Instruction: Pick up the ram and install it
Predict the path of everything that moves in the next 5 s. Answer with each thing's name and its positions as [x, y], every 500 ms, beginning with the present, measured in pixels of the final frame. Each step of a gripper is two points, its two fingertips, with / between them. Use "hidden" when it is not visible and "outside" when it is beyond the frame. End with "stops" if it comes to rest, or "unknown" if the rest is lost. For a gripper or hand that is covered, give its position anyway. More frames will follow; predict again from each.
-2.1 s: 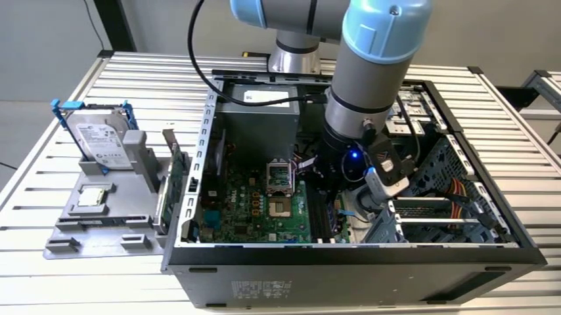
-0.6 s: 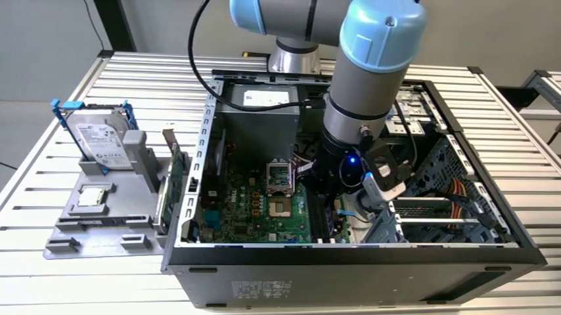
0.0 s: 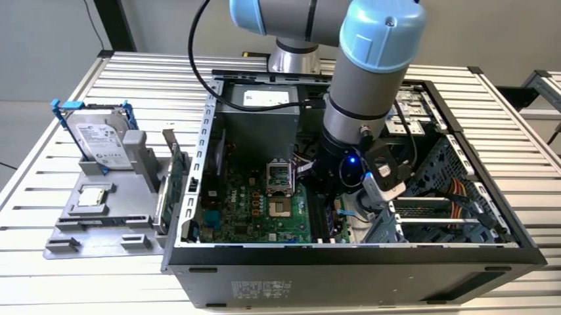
gripper: [327, 203]/[327, 203] [352, 197]/[305, 198] [356, 190]/[306, 190] [358, 186]/[307, 186] [331, 190]/[331, 190] stops

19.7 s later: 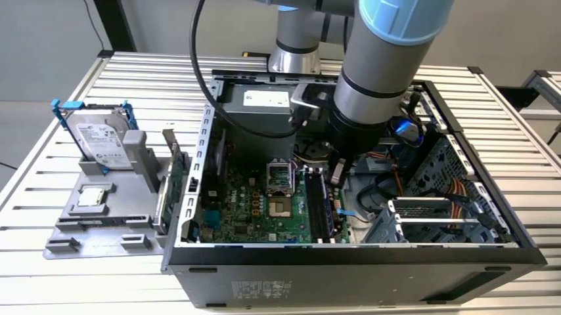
gripper: [332, 183]/[332, 183] [331, 184]/[331, 184] [330, 185]/[330, 185] [329, 185]/[329, 185] [328, 186]/[328, 186] [328, 187]/[328, 187] [327, 189]/[327, 189] [326, 192]/[326, 192] [326, 193]/[326, 193] [328, 187]/[328, 187] [330, 181]/[330, 181]

